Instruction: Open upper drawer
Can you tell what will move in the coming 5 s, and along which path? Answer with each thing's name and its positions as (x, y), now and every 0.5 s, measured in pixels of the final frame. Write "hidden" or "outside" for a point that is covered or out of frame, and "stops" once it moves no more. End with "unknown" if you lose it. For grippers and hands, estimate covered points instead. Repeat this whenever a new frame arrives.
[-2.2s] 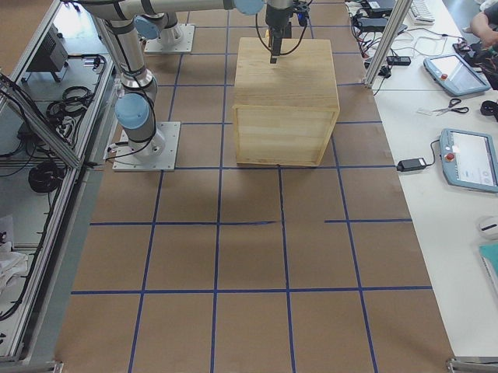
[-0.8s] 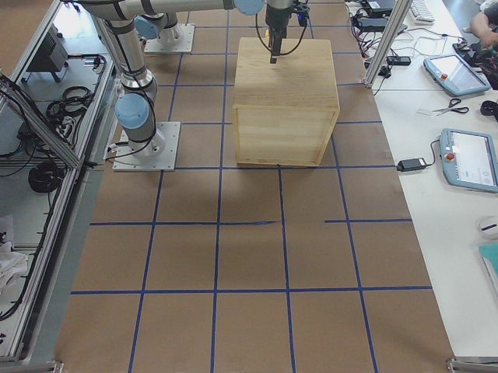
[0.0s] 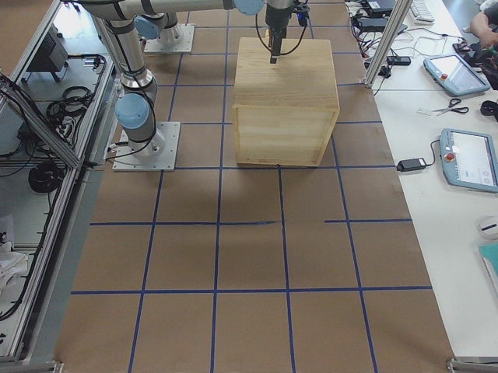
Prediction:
wooden upper drawer: hidden hidden (285, 59) (285, 53) (285, 47) (285, 45) stops

